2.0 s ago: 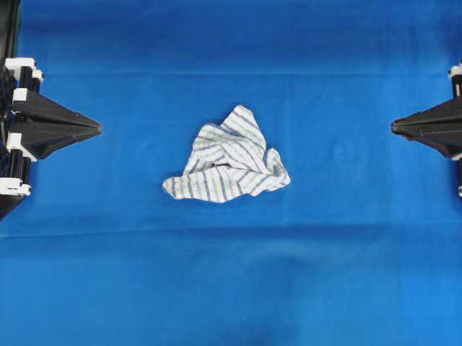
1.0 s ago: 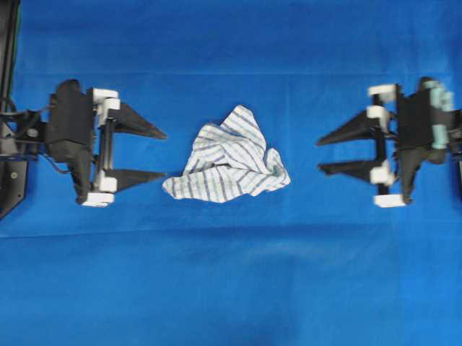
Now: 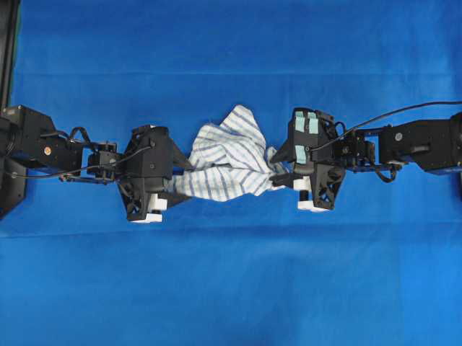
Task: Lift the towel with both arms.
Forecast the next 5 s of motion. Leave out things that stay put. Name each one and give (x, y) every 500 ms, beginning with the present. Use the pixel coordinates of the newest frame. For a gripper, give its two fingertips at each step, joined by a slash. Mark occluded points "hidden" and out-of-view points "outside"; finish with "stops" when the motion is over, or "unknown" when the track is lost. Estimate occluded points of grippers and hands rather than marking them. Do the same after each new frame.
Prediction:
blue-striped white towel: (230, 161) (232, 142) (233, 124) (234, 101) (233, 72) (242, 106) (250, 135) (250, 135) (250, 135) (249, 134) (243, 126)
robot's left gripper: (195, 169)/(193, 198) (195, 179)/(194, 183) (191, 139)/(191, 144) (177, 88)/(178, 94) (172, 54)/(172, 61) (170, 28)/(174, 84) (190, 47)/(196, 110) (212, 104)/(216, 152) (213, 128)/(217, 169) (211, 148)/(212, 154) (209, 139)/(210, 145)
robot's right gripper: (272, 186)/(274, 153) (272, 173)/(272, 159) (271, 132)/(272, 116) (284, 78)/(286, 56) (296, 50)/(299, 27) (291, 66)/outside (282, 98)/(290, 36) (272, 143)/(279, 96) (270, 164)/(278, 125) (273, 151)/(275, 139) (268, 141)/(271, 129)

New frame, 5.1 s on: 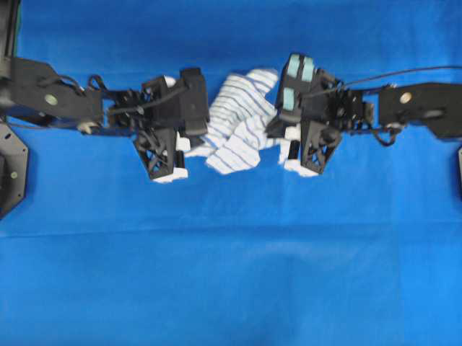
blue-striped white towel: (242, 124) (236, 109) (233, 72) (234, 69) (237, 105) (235, 127) (235, 128) (235, 128) (235, 128) (235, 128) (226, 123)
robot's left gripper: (209, 136)/(210, 142) (202, 103)/(203, 110) (182, 57)/(182, 65) (181, 49)/(181, 59) (184, 18)/(186, 86) (197, 80)/(197, 137) (196, 118)/(196, 166) (204, 138)/(202, 181) (205, 140)/(204, 182) (199, 155)/(199, 160) (197, 139)/(197, 144)
robot's right gripper: (267, 137)/(270, 123) (268, 94)/(272, 78) (286, 37)/(291, 16) (291, 31)/(296, 9) (288, 61)/outside (280, 115)/(289, 59) (275, 158)/(282, 112) (274, 177)/(280, 137) (274, 180)/(281, 141) (275, 167)/(277, 154) (273, 147)/(276, 133)

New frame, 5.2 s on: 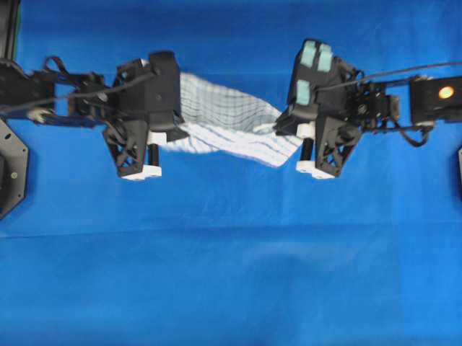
blue-striped white towel: (222, 121) (223, 95) (223, 83) (227, 106) (235, 130) (235, 130) (235, 130) (235, 130) (236, 128) (234, 127) (223, 123)
robot's left gripper: (194, 128)/(195, 134) (179, 80)/(179, 87) (172, 64)/(172, 71) (171, 36)/(173, 91) (172, 41)/(175, 110) (184, 96)/(185, 151) (191, 135)/(190, 182) (194, 149)/(193, 192) (193, 159)/(193, 181) (190, 160)/(190, 164) (176, 125)/(176, 130)
robot's right gripper: (276, 133)/(279, 118) (292, 79)/(296, 60) (300, 54)/(305, 32) (297, 73)/(309, 11) (294, 84)/(308, 17) (288, 130)/(298, 77) (269, 162)/(277, 118) (263, 179)/(270, 140) (262, 171)/(266, 147) (263, 163)/(265, 149) (268, 118)/(273, 100)

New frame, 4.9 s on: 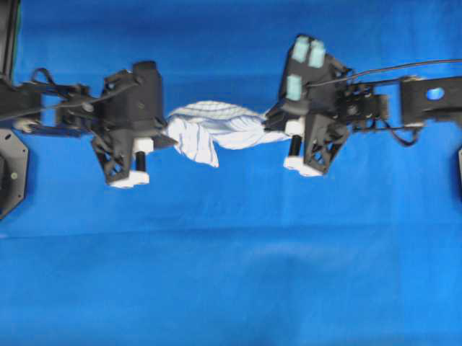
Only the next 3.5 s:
blue-striped white towel: (224, 130) (218, 94) (213, 52) (214, 52) (209, 98) (201, 163) stops
robot's left gripper: (181, 136)/(181, 141) (155, 85)/(156, 91) (138, 41)/(139, 48) (137, 32)/(137, 40) outside/(139, 72) (158, 31)/(162, 102) (164, 64)/(169, 125) (167, 92)/(171, 145)
robot's right gripper: (265, 129)/(269, 112) (283, 74)/(288, 52) (297, 20)/outside (303, 17)/outside (296, 37)/outside (288, 74)/(303, 6) (282, 113)/(294, 59) (274, 138)/(284, 92)

